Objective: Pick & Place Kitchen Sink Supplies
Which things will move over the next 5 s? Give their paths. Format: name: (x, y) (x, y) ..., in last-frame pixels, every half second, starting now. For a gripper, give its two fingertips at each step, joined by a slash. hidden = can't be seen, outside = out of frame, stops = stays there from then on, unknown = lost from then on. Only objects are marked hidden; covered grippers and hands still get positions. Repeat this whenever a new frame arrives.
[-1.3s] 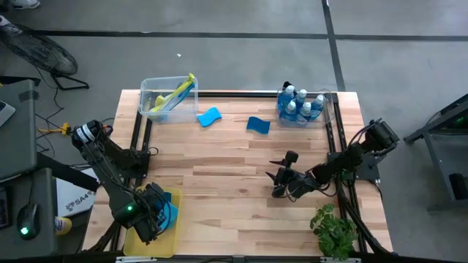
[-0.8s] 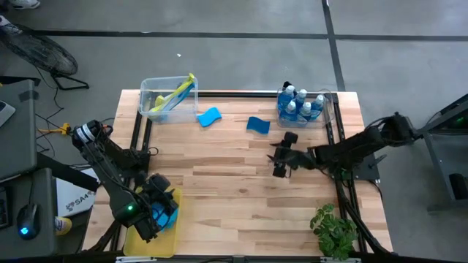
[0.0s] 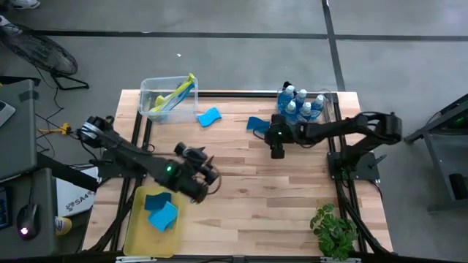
blue sponge with dark scouring side: (258, 125) (258, 125) (258, 125) (258, 125) (258, 126) (252, 131) (251, 134) (252, 146) (249, 155) (247, 165) (244, 174)
robot's left gripper: (206, 148)/(214, 155) (224, 143)/(230, 151) (225, 140)/(231, 147) (225, 141)/(231, 148) (225, 141)/(231, 148) (227, 139)/(233, 145) (234, 135)/(240, 140) (231, 132)/(236, 136) (233, 141)/(237, 145) (234, 160)/(235, 164) (236, 164)/(236, 168)
robot's right gripper: (264, 141)/(265, 132) (259, 133)/(260, 125) (263, 136)/(263, 127) (263, 135)/(263, 130) (261, 133)/(261, 133) (257, 135)/(257, 135) (257, 140)/(257, 140) (259, 150)/(259, 150) (255, 171)/(255, 171) (252, 172)/(252, 172) (253, 175)/(253, 175)

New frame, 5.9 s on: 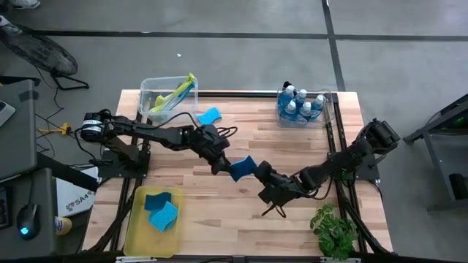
blue sponge with dark scouring side: (243, 168) (244, 166) (242, 163) (230, 168) (209, 184) (181, 205) (155, 216) (152, 216) stops
robot's left gripper: (234, 169)/(234, 171) (234, 169)/(234, 169) (234, 164)/(234, 164) (222, 170)/(222, 171) (203, 185)/(203, 185) (173, 210)/(173, 210) (147, 213)/(147, 213) (143, 212)/(143, 213) (145, 212)/(145, 212) (138, 211)/(147, 217) (169, 198)/(178, 205)
robot's right gripper: (251, 170)/(251, 170) (251, 172)/(251, 171) (257, 168)/(257, 161) (273, 157)/(275, 148) (273, 159)/(275, 150) (275, 161)/(277, 153) (274, 162)/(276, 153) (274, 162)/(276, 153) (274, 163)/(276, 154) (274, 164)/(276, 156) (269, 166)/(270, 157)

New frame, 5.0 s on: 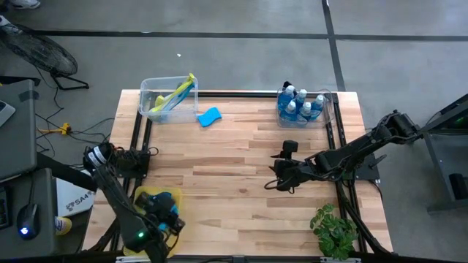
light blue sponge: (209, 117) (209, 117) (209, 117) (209, 117) (209, 117) (209, 117) (211, 118) (213, 124) (216, 136) (209, 166) (184, 197)
robot's left gripper: (166, 200)/(175, 207) (205, 162)/(211, 169) (228, 129)/(234, 139) (219, 110)/(226, 118) (215, 112)/(222, 120) (213, 113)/(219, 120) (215, 118)/(217, 121) (218, 124)/(218, 124) (227, 132)/(227, 132) (213, 163)/(213, 163) (186, 202)/(186, 202)
robot's right gripper: (269, 166)/(270, 157) (270, 168)/(271, 160) (281, 164)/(283, 156) (282, 162)/(284, 153) (281, 161)/(283, 153) (280, 163)/(282, 155) (279, 163)/(281, 155) (280, 163)/(282, 155) (282, 166)/(284, 158) (290, 166)/(292, 158) (287, 167)/(289, 159)

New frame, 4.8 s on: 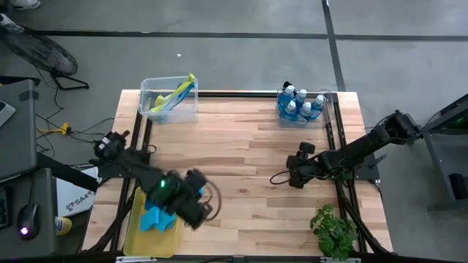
light blue sponge: (192, 192) (167, 207) (165, 213) hidden hidden (165, 214) stops
robot's left gripper: (198, 192)/(198, 192) (175, 213)/(175, 213) (169, 211)/(169, 211) (170, 210)/(174, 211) (162, 206)/(173, 209) (192, 174)/(202, 183) (228, 137)/(232, 149) (217, 126)/(219, 133) (205, 134)/(206, 140) (198, 134)/(200, 141) (198, 136)/(200, 143)
robot's right gripper: (289, 166)/(291, 158) (286, 168)/(288, 160) (285, 169)/(287, 161) (285, 169)/(287, 161) (285, 169)/(287, 162) (286, 172)/(287, 163) (298, 164)/(298, 154) (304, 160)/(303, 151) (296, 159)/(296, 150) (291, 152)/(291, 144) (289, 153)/(290, 145)

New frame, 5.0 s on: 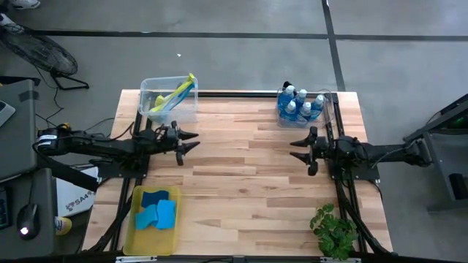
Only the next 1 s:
robot's left gripper: (198, 136)/(200, 143) (195, 140)/(194, 148) (186, 137)/(187, 144)

